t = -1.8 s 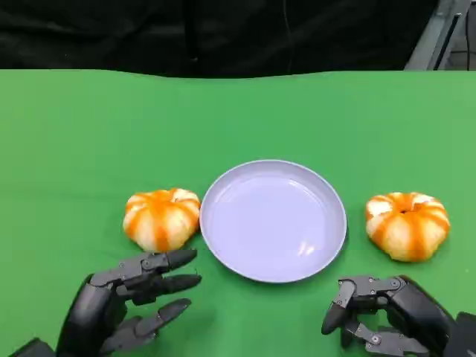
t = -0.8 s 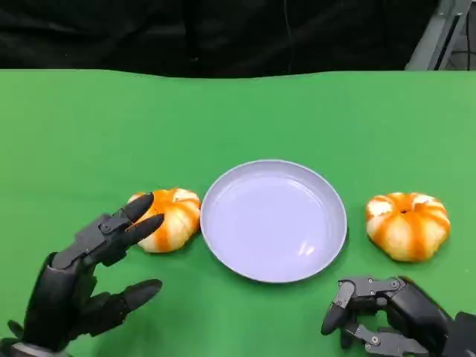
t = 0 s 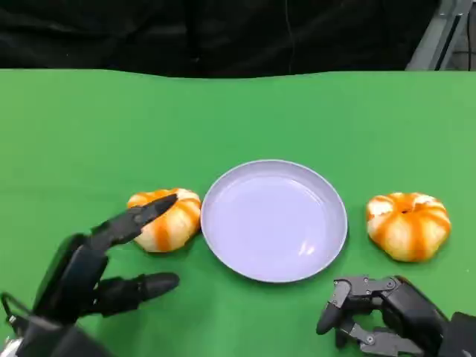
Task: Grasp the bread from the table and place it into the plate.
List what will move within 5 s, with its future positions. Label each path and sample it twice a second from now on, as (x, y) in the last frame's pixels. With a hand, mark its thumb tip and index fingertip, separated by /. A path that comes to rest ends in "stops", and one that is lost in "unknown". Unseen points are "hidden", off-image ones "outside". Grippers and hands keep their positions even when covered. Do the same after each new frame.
orange striped bread bun: (161, 220) (161, 220) (161, 220) (161, 220) (162, 219) (162, 219) (162, 219) (160, 217) (157, 214) (154, 204) (158, 182)
left robot hand: (178, 280)/(176, 196) (176, 255)/(179, 178) (177, 251)/(182, 179) (179, 251)/(182, 184) (178, 250)/(181, 190) (178, 247)/(182, 190) (171, 246)/(185, 193) (167, 245)/(181, 199) (164, 245)/(174, 202) (162, 237)/(168, 194) (168, 219)/(172, 176)

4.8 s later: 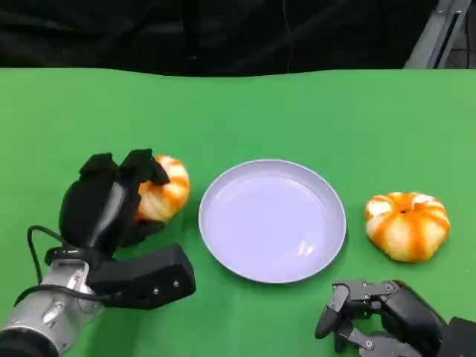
orange striped bread bun: (153, 190) (178, 183) (210, 184) (241, 186) (264, 199) (277, 217) (281, 220) (285, 225) stops
left robot hand: (163, 225)/(167, 181) (185, 220)/(190, 176) (215, 221)/(222, 177) (242, 224)/(252, 179) (261, 231)/(278, 189) (267, 239)/(295, 203) (270, 232)/(300, 194) (286, 216)/(299, 165) (280, 191)/(289, 131) (256, 168)/(263, 102) (220, 162)/(221, 93)
right robot hand: (335, 327)/(318, 336) (334, 327)/(317, 336) (331, 327)/(314, 336) (329, 327)/(312, 336) (328, 327)/(310, 336) (326, 328)/(308, 338) (325, 329)/(307, 339) (325, 331)/(307, 341) (325, 332)/(307, 342) stops

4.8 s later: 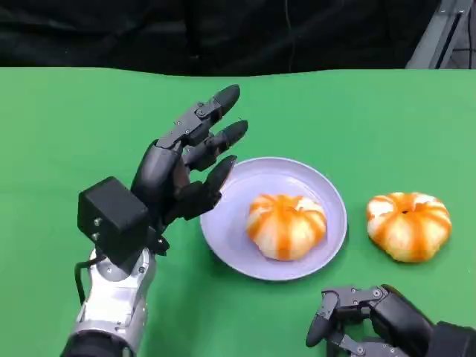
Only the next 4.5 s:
left robot hand: (235, 158)/(237, 88) (196, 168)/(196, 101) (158, 178)/(155, 115) (189, 204)/(157, 157) (191, 237)/(155, 197) (187, 266)/(168, 228) (183, 293)/(184, 255) (178, 311)/(191, 281) (170, 314)/(185, 303) (163, 318)/(179, 325)

